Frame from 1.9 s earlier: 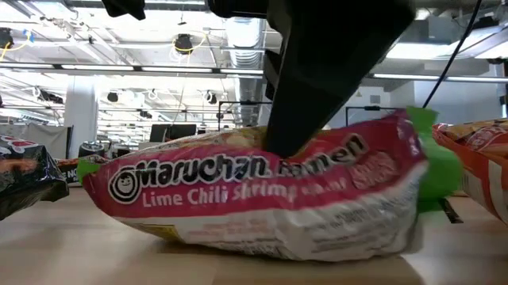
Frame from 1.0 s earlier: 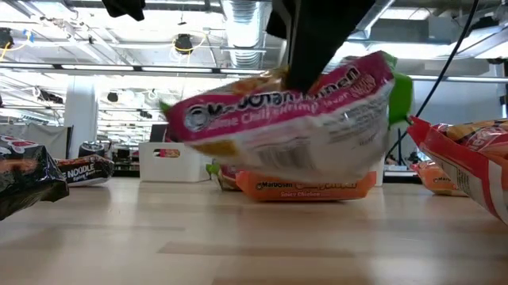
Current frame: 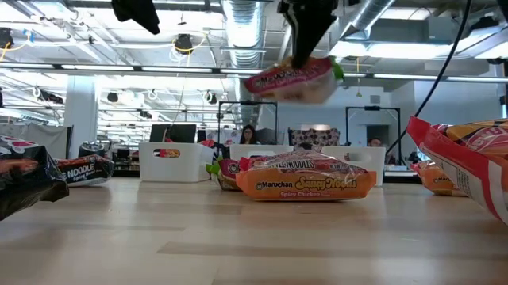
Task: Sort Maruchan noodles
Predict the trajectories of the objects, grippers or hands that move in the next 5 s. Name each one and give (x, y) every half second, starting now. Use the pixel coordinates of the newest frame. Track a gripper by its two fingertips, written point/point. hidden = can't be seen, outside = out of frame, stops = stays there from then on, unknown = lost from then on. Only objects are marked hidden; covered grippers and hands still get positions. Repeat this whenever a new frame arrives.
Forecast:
pink lime chili shrimp ramen packet: (294, 80) (278, 84) (266, 115) (259, 136) (257, 138) (257, 141) (259, 147) (259, 153) stops
robot's left gripper: (159, 32)/(159, 25) (163, 40)/(163, 34) (164, 46)/(166, 40) (165, 50)/(167, 45) (165, 51)/(168, 46) (165, 51)/(168, 46) (165, 51)/(168, 46) (165, 51)/(168, 46) (165, 51)/(168, 46) (145, 34)/(146, 28) (100, 32)/(99, 21)
robot's right gripper: (301, 69)/(301, 68) (282, 75)/(282, 75) (265, 103)/(265, 103) (263, 126)/(263, 125) (265, 133)/(264, 132) (263, 132)/(262, 130) (265, 133)/(263, 129) (274, 137)/(272, 133) (279, 123)/(277, 119) (310, 100)/(312, 100) (316, 80)/(319, 84)

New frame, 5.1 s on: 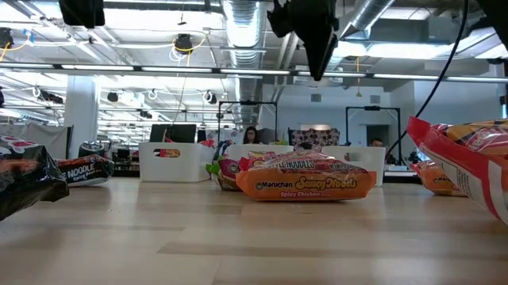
black Fire Noodle packet: (24, 176) (24, 176) (24, 176) (24, 176) (24, 176) (24, 176) (7, 205) hidden hidden (29, 151) (59, 160)
robot's left gripper: (92, 26)/(90, 13) (55, 38)/(48, 22) (59, 18)/outside (33, 43)/(14, 21) outside outside outside outside outside outside (68, 88)/(67, 88)
robot's right gripper: (317, 77)/(320, 81) (325, 59)/(329, 66) (329, 54)/(333, 61) (327, 53)/(331, 61) (328, 54)/(331, 61) (328, 53)/(331, 61) (328, 53)/(330, 61) (326, 54)/(329, 61) (322, 53)/(326, 61) (315, 52)/(320, 60) (313, 51)/(318, 60)

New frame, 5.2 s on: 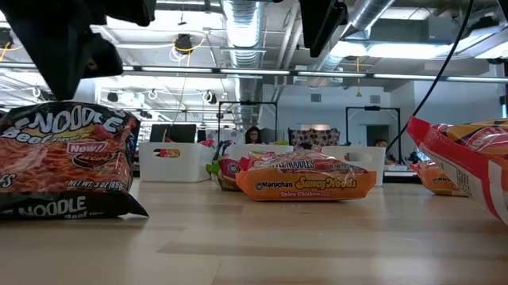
black Fire Noodle packet: (63, 162) (63, 162) (63, 162) (69, 173) (77, 171) (78, 169) (99, 169) stops
robot's left gripper: (63, 96)/(63, 96) (65, 99)/(56, 87) (70, 97)/(54, 78) (62, 162)/(46, 157) (67, 170)/(67, 170) (104, 115)/(104, 115) (127, 70)/(127, 70) outside outside outside (126, 3)/(126, 3)
robot's right gripper: (312, 51)/(318, 60) (312, 51)/(318, 60) (312, 51)/(318, 60) (312, 51)/(317, 60) (310, 53)/(316, 61) (310, 52)/(316, 59) (309, 48)/(316, 56) (240, 1)/(252, 28) outside/(191, 32) (159, 81)/(162, 97) (143, 123)/(148, 133)

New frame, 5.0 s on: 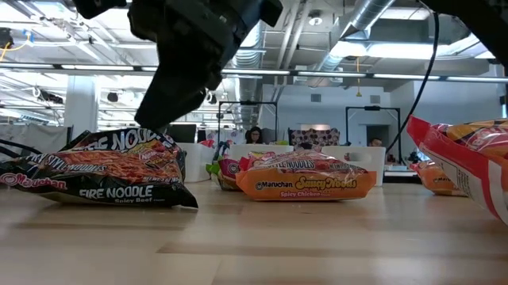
black Fire Noodle packet: (99, 169) (95, 173) (116, 165) (212, 126) (307, 88) (334, 118) (342, 130) (345, 139) (348, 147) (348, 150) (350, 157)
robot's left gripper: (126, 3)/(126, 3) (123, 7)/(123, 7) (117, 15)/(117, 15) (118, 16)/(118, 16) (127, 19)/(127, 19) (136, 23)/(136, 23) (145, 35)/(145, 35) (148, 42)/(148, 42) (149, 48)/(149, 48) (146, 50)/(146, 50) (144, 51)/(146, 48)
robot's right gripper: (143, 123)/(148, 133) (152, 180)/(161, 182) (160, 150)/(161, 151) (243, 77)/(243, 77) (310, 80)/(310, 80) (338, 108)/(338, 107) (343, 133)/(343, 133) (342, 142)/(340, 141) (340, 139)/(338, 135) (345, 137)/(342, 129) (348, 129)/(343, 120)

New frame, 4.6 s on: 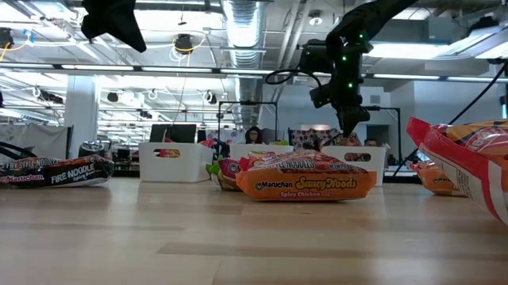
orange Saucy Noods packet: (306, 177) (306, 177) (306, 177) (306, 177) (306, 177) (306, 177) (306, 177) (307, 177) (315, 177) (309, 170) (287, 148)
robot's left gripper: (146, 50)/(146, 50) (143, 52)/(146, 48) (165, 44)/(170, 37) (211, 46)/(215, 37) (248, 61)/(252, 42) (270, 87)/(273, 68) (291, 124)/(296, 109) (290, 169)/(296, 160) (280, 200)/(285, 196) (279, 185)/(279, 185) (288, 124)/(288, 124)
robot's right gripper: (344, 136)/(341, 128) (347, 125)/(343, 117) (343, 97)/(341, 90) (342, 79)/(343, 72) (355, 76)/(357, 71) (344, 69)/(349, 65) (341, 67)/(347, 64) (340, 67)/(346, 65) (333, 67)/(340, 64) stops

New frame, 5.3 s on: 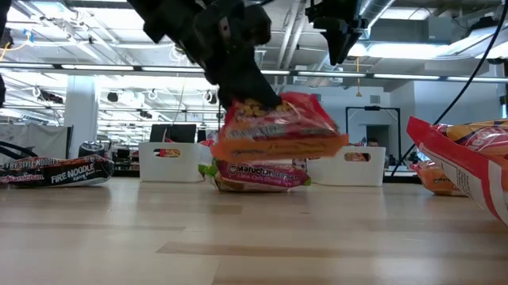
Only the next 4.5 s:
orange Saucy Noods packet: (279, 130) (223, 104) (194, 108) (183, 126) (179, 139) (179, 149) stops
robot's left gripper: (277, 105)/(277, 105) (226, 88)/(226, 88) (198, 96)/(198, 96) (182, 115)/(182, 115) (185, 135)/(185, 135) (186, 136)/(186, 137) (183, 126)/(185, 128) (195, 85)/(197, 83) (192, 74)/(193, 70) (190, 75)/(191, 71)
robot's right gripper: (332, 67)/(339, 64) (332, 67)/(340, 65) (332, 67)/(339, 65) (332, 67)/(339, 65) (333, 67)/(339, 65) (332, 67)/(339, 65) (330, 66)/(338, 67) (341, 49)/(347, 58) (424, 41)/(422, 58) outside

